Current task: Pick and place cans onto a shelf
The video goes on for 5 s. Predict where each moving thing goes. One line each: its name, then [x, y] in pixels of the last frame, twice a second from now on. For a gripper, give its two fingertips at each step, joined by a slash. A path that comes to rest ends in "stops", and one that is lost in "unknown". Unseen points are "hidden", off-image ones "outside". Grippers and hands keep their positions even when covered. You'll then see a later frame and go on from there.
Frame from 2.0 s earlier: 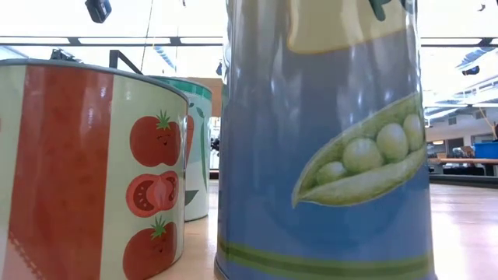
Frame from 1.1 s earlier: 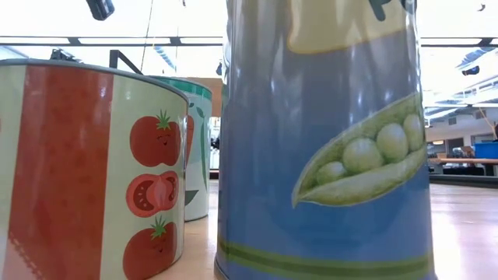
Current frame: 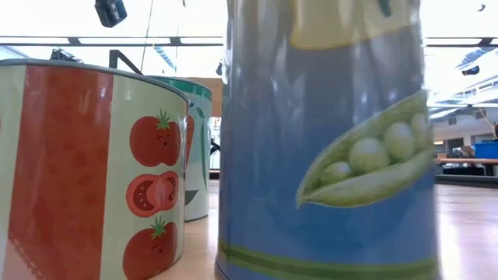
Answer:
blue peas can: [327, 119] [317, 35] [301, 10] [305, 31] [310, 57] stops
robot's right gripper: outside/[254, 78] outside/[271, 9] outside [299, 20]/[296, 36] [301, 38]/[300, 52] [306, 42]/[304, 54] [307, 14]/[304, 29] [355, 9]/[340, 13] [374, 35]/[353, 32] [368, 51]/[351, 43] outside/[332, 5]

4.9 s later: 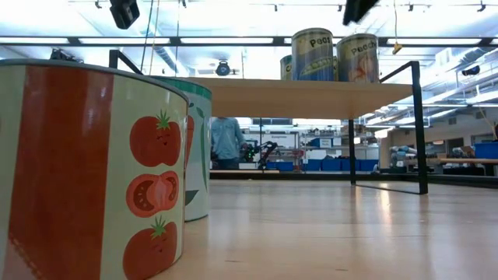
robot's left gripper: outside outside outside [170, 1]/outside [170, 1]/outside [170, 1]/outside [170, 1]/outside [170, 1]/outside [170, 1]/outside outside outside
robot's right gripper: [350, 15]/[341, 17] outside outside/[259, 9] [245, 33]/[258, 42] [262, 55]/[276, 65] [266, 55]/[279, 65] [274, 41]/[273, 47] [292, 49]/[286, 51] [291, 47]/[284, 46] outside/[269, 3] outside

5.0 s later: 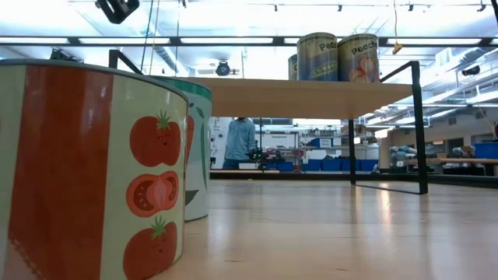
white and green mixed vegetable can: [161, 149] [161, 149] [161, 149] [163, 149] [164, 149] [156, 51] hidden [232, 0] [246, 20] [265, 49] [271, 60]
robot's right gripper: outside outside [144, 28]/[149, 70] [172, 90]/[162, 102] [171, 113]/[160, 118] [164, 8]/[157, 38] outside outside outside/[243, 10] [262, 30]/[264, 43] [266, 50]/[268, 61]

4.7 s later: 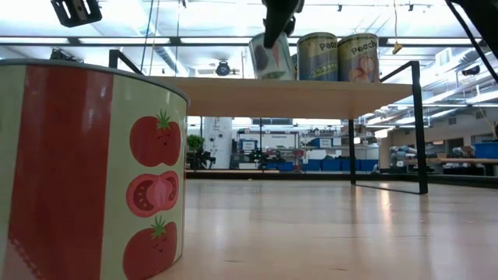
robot's left gripper: outside outside outside outside outside outside outside outside [135, 0]/outside stops
robot's right gripper: [266, 45]/[267, 55] [267, 52]/[269, 62] [269, 45]/[270, 56] [262, 28]/[265, 41] [261, 16]/[265, 32] [260, 13]/[264, 28] outside outside outside outside outside

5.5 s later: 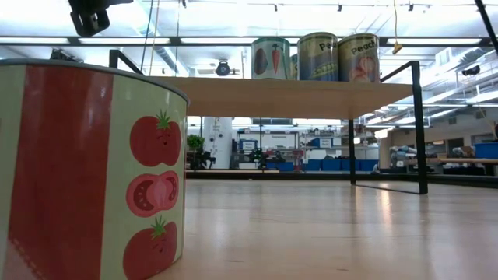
red and cream tomato can: [84, 174] [83, 174] [92, 152] [143, 44] [186, 0] [222, 5] [241, 32] [250, 58] [256, 76] [258, 81] hidden
robot's left gripper: [131, 1]/outside [129, 5]/outside [129, 6]/outside [128, 5]/outside [139, 9]/outside [154, 15]/outside [159, 31]/[164, 15] [172, 50]/[179, 38] [178, 45]/[185, 32] stops
robot's right gripper: outside [44, 64]/[109, 104] [72, 182]/[114, 162] [127, 75]/[142, 106] outside outside/[225, 4] [235, 23]/[245, 39] [245, 54]/[252, 65] [253, 73]/[256, 83] [259, 73]/[261, 84] [259, 73]/[261, 85]

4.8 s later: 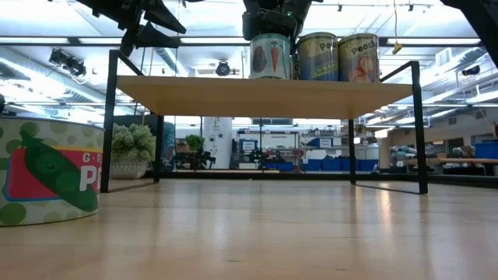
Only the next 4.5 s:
robot's left gripper: [179, 44]/[185, 30] [179, 44]/[185, 29] [179, 44]/[185, 29] [179, 44]/[185, 29] [182, 36]/[184, 19] [163, 5]/outside outside outside outside outside
robot's right gripper: [260, 73]/[262, 85] [252, 57]/[256, 71] [240, 60]/[251, 69] [246, 78]/[255, 84] [221, 33]/[229, 47] outside/[207, 20] outside outside outside outside

